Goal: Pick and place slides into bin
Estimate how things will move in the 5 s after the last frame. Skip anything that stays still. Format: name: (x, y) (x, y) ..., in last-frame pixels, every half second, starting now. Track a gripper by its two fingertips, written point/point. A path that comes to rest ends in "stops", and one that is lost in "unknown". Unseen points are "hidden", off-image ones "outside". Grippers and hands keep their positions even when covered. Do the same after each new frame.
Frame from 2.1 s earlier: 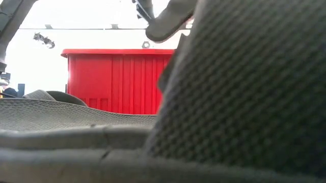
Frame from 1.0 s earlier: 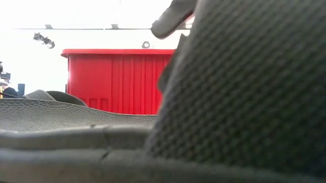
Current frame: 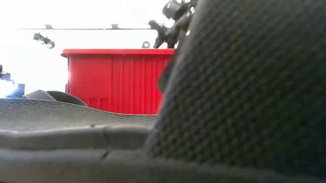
black cross-strap slide sandal: (55, 108) (55, 108) (55, 108) (55, 108) (55, 108) (55, 108) (63, 92) (82, 52) (111, 9) (132, 9) (149, 17)
robot's left gripper: outside outside outside outside outside (37, 57)/(46, 55) (36, 96)/(45, 97) (34, 101)/(35, 101) outside (126, 6)/(126, 6) (143, 20)/(143, 20)
robot's right gripper: (148, 56)/(150, 58) (139, 73)/(143, 77) (153, 76)/(162, 84) (163, 43)/(170, 52) outside outside outside outside outside outside outside

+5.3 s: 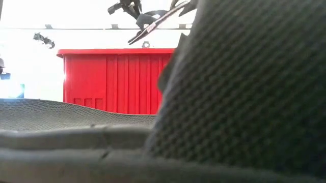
black cross-strap slide sandal: (160, 21) (172, 38) hidden hidden hidden hidden hidden hidden hidden hidden hidden
gray textured slide sandal: (188, 109) (188, 109) (188, 109) (188, 109) (188, 109) (188, 109) (188, 109) (188, 109) (188, 109) (188, 109) (196, 94)
robot's left gripper: (143, 24)/(143, 23) (140, 27)/(143, 25) (144, 21)/(152, 18) (144, 23)/(152, 21) (144, 25)/(153, 23) (142, 27)/(151, 25) (148, 27)/(156, 22) outside outside (200, 33)/outside (271, 99)/outside
robot's right gripper: (170, 9)/(178, 17) (179, 25)/(180, 27) (195, 43)/(196, 45) (201, 69)/(202, 71) (198, 69)/(201, 73) (199, 58)/(204, 62) outside outside outside outside outside

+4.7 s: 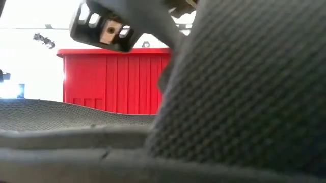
gray textured slide sandal: (188, 109) (201, 84) (173, 60) (134, 36) hidden hidden hidden hidden hidden hidden hidden
robot's left gripper: (193, 56)/outside (314, 54)/outside outside (140, 18)/(140, 18) (139, 74)/(140, 74) (138, 87)/(140, 86) (135, 97)/(142, 92) (140, 79)/(147, 73) (138, 70)/(145, 64) (169, 35)/(172, 25) outside

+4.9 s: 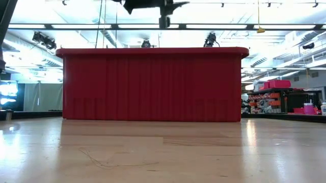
dark gray slide sandal: hidden hidden hidden hidden hidden (303, 3) (280, 8) (255, 9) hidden hidden hidden
robot's left gripper: (188, 1)/outside outside outside outside outside outside (233, 5)/outside (223, 1)/outside (178, 6)/(180, 3) (136, 54)/(139, 53) (135, 73)/(137, 72)

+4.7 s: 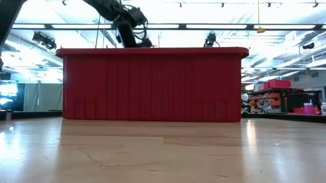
robot's left gripper: (135, 63)/(138, 62) (132, 78)/(136, 77) (122, 82)/(130, 81) (118, 83)/(126, 83) (122, 87)/(133, 84) (122, 88)/(133, 87) (119, 90)/(127, 88) (130, 89)/(137, 87) (135, 99)/(135, 98) (133, 97)/(135, 97) (138, 80)/(144, 78)

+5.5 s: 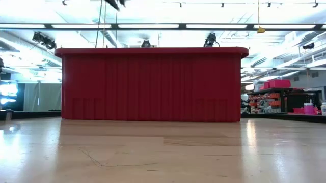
robot's left gripper: (121, 13)/(127, 10) outside (96, 2)/outside (91, 15)/(87, 5) (92, 17)/(86, 7) (89, 26)/(82, 16) (78, 29)/(68, 19) (75, 35)/(65, 26) stops

